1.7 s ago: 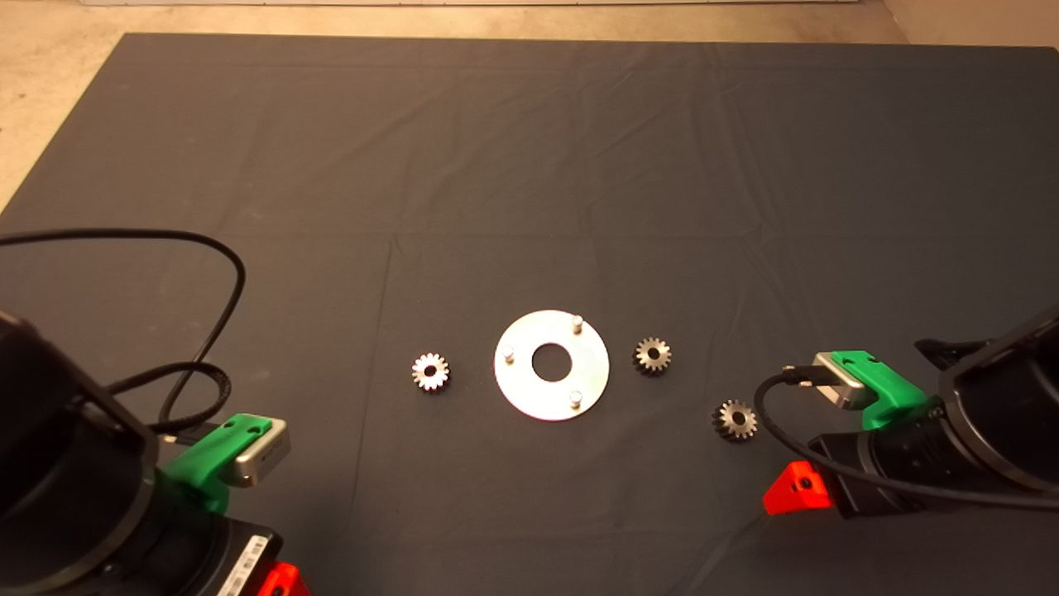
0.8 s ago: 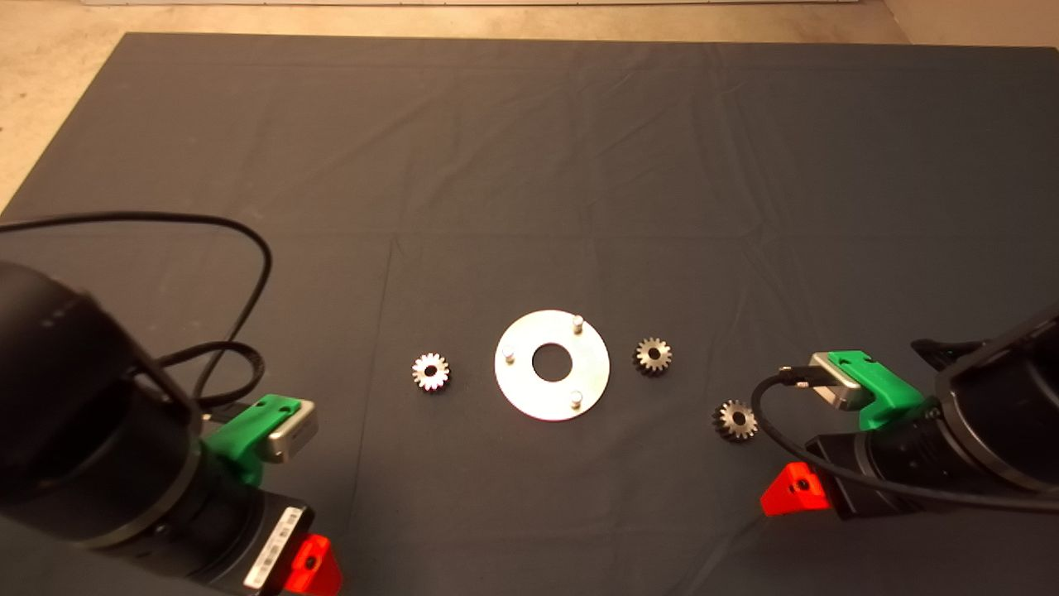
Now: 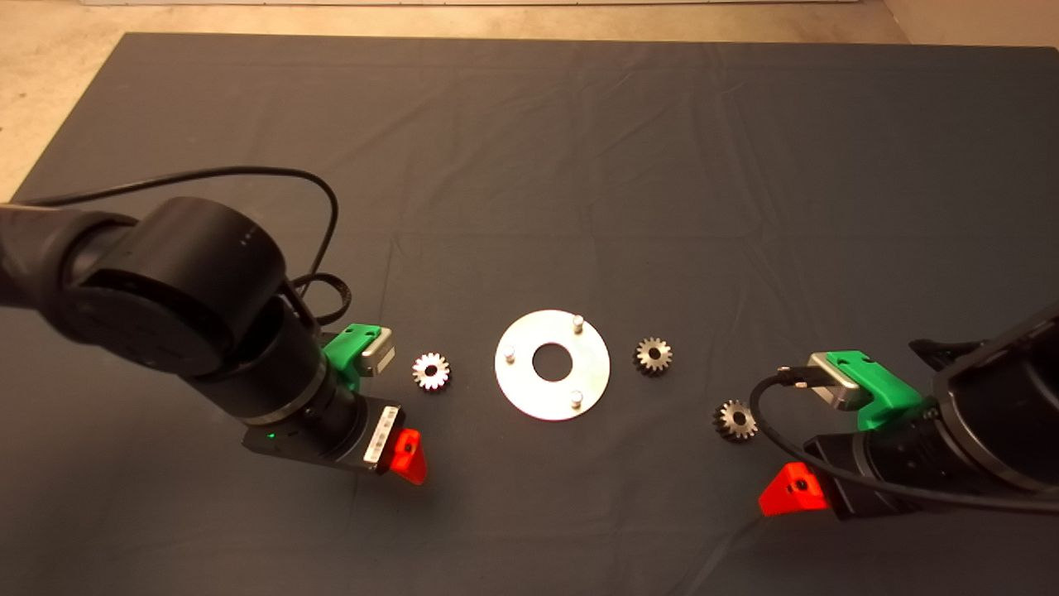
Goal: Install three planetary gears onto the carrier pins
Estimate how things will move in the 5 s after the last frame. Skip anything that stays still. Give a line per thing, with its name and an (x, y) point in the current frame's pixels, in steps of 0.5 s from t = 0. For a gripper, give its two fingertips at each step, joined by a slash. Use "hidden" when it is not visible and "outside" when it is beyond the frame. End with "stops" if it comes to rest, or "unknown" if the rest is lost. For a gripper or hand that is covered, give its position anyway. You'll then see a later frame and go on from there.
left gripper: (316, 457)/(420, 483) (344, 430)/(445, 451) (372, 404)/(470, 419) (386, 384)/(481, 396) (373, 383)/(465, 396) (375, 390)/(467, 406) (378, 383)/(469, 399) (384, 376)/(469, 391) (389, 374)/(468, 388) (397, 373)/(469, 388) (402, 375)/(467, 389)

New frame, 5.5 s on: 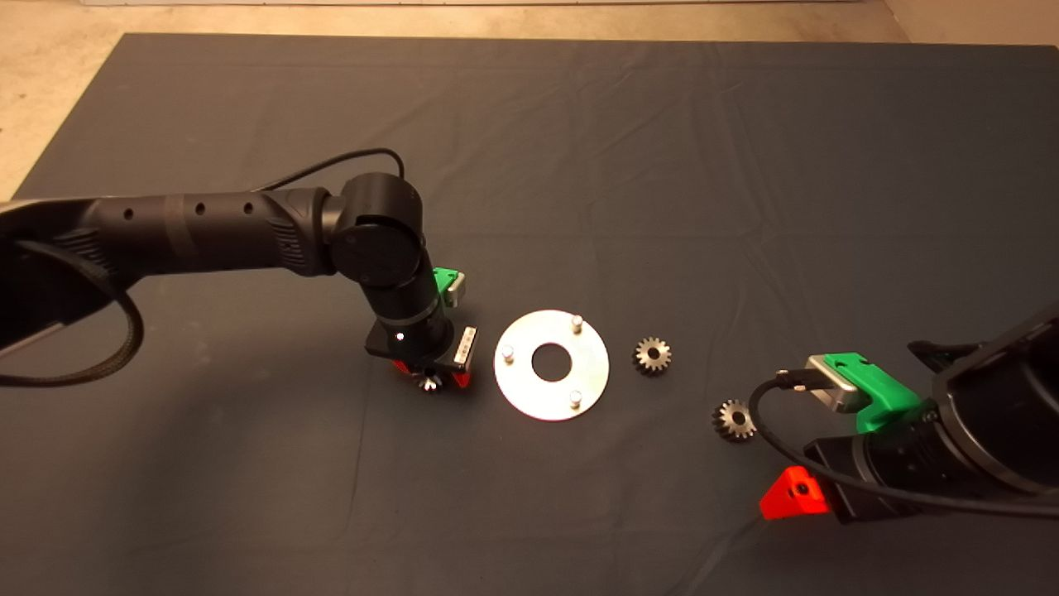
small silver gear: (430, 371) (431, 373) (432, 375) (432, 376) (432, 377) (433, 377) (434, 377) (434, 377) (428, 365) (432, 353) (456, 353)
left gripper: (407, 376)/(462, 387) (410, 378)/(459, 390) (411, 380)/(457, 392) (412, 383)/(455, 394) (412, 384)/(453, 396) (413, 384)/(454, 395) (414, 384)/(455, 394) (414, 384)/(455, 394) (408, 370)/(450, 380) (412, 358)/(453, 369) (436, 357)/(477, 368)

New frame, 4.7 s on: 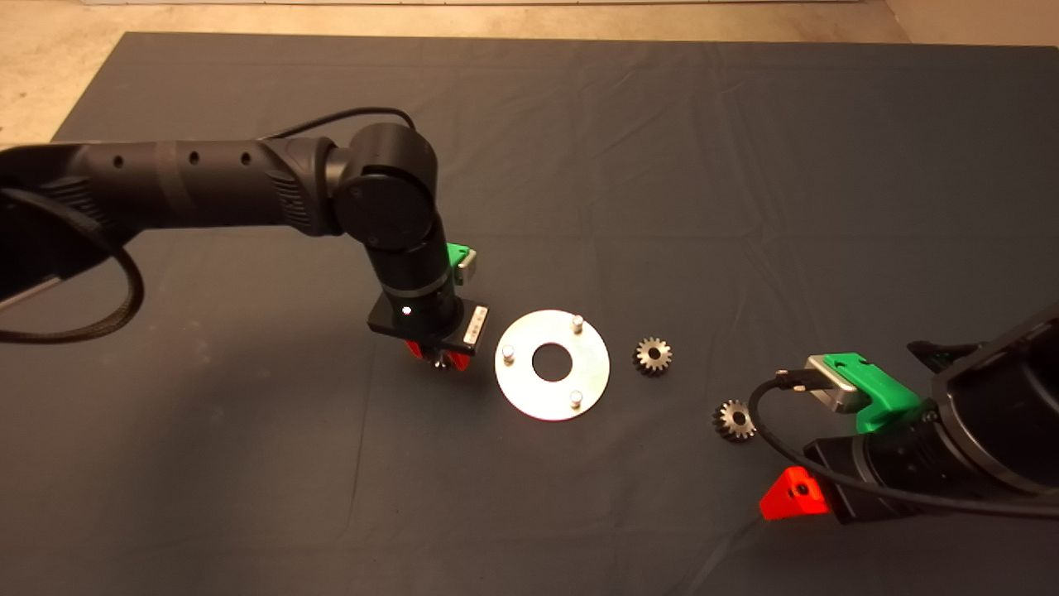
small silver gear: (440, 353) (470, 354) (486, 355) (496, 350) (497, 340) (496, 343) (496, 346) (498, 350) (501, 354) stops
left gripper: (420, 356)/(462, 369) (450, 357)/(491, 368) (464, 361)/(507, 369) (474, 354)/(517, 360) (475, 342)/(517, 347) (475, 346)/(516, 351) (475, 349)/(516, 354) (476, 352)/(519, 357) (479, 356)/(522, 361) stops

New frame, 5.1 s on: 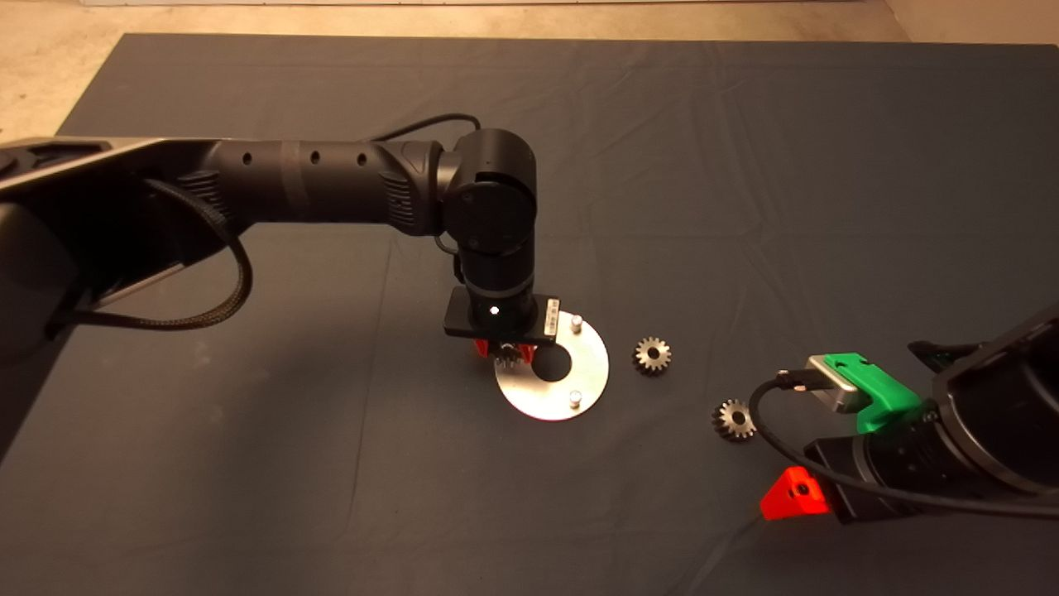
left gripper: (485, 354)/(528, 361) (484, 358)/(527, 364) (483, 361)/(526, 368) (481, 362)/(531, 370) (479, 362)/(535, 372) (393, 408)/(468, 426) (294, 460)/(389, 487) (227, 500)/(339, 531) (196, 517)/(314, 551) stops
right gripper: (761, 513)/(817, 411) (761, 513)/(817, 411) (761, 513)/(817, 411) (761, 513)/(817, 411) (761, 513)/(817, 411) (752, 469)/(802, 374) (741, 417)/(783, 332) (721, 369)/(752, 291) (699, 354)/(727, 281) (686, 365)/(710, 290) (667, 374)/(686, 299)

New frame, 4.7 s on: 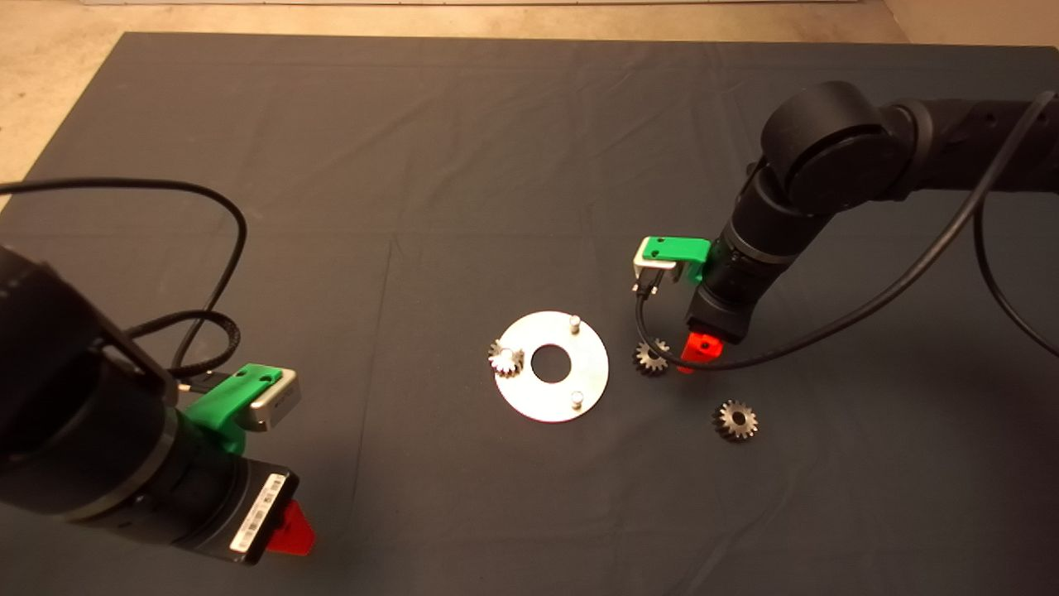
right gripper: (680, 369)/(702, 293) (656, 378)/(675, 303) (649, 386)/(667, 311) (648, 389)/(664, 315) (646, 391)/(661, 319) (645, 394)/(659, 323) (645, 394)/(657, 327) (645, 392)/(657, 330) (645, 388)/(656, 333) stops

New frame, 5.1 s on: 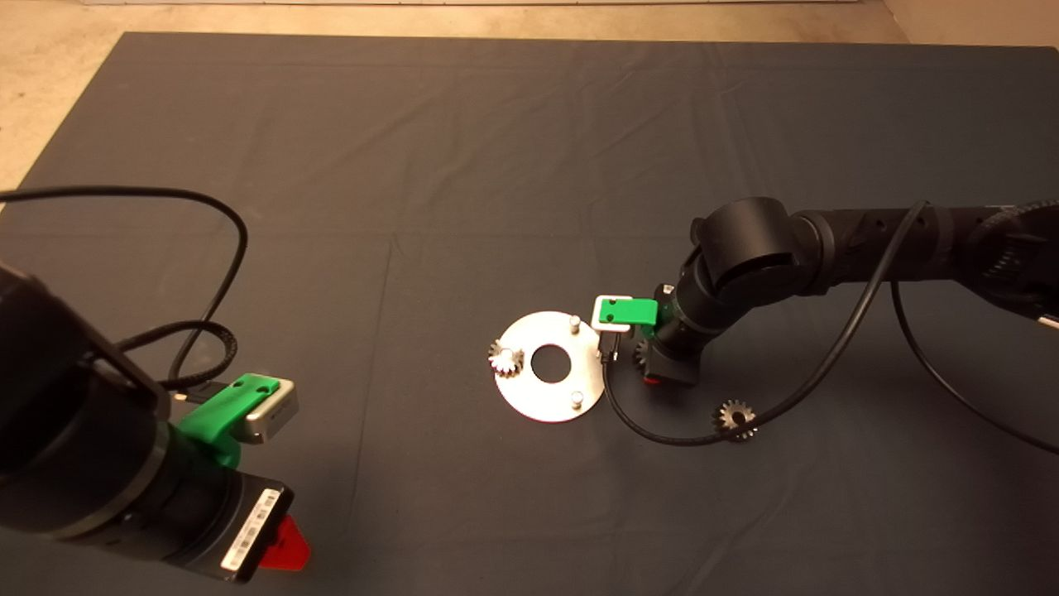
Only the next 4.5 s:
small silver gear: (652, 354) (652, 354) (649, 353) (646, 331) (632, 321) (618, 319) (599, 310) (592, 311) (586, 311) (582, 311)
right gripper: (645, 381)/(655, 338) (647, 379)/(655, 339) (646, 378)/(653, 338) (643, 355)/(651, 315) (629, 344)/(637, 305) (613, 342)/(624, 302) (594, 334)/(606, 295) (587, 335)/(598, 296) (581, 336)/(593, 296) (577, 336)/(589, 296)

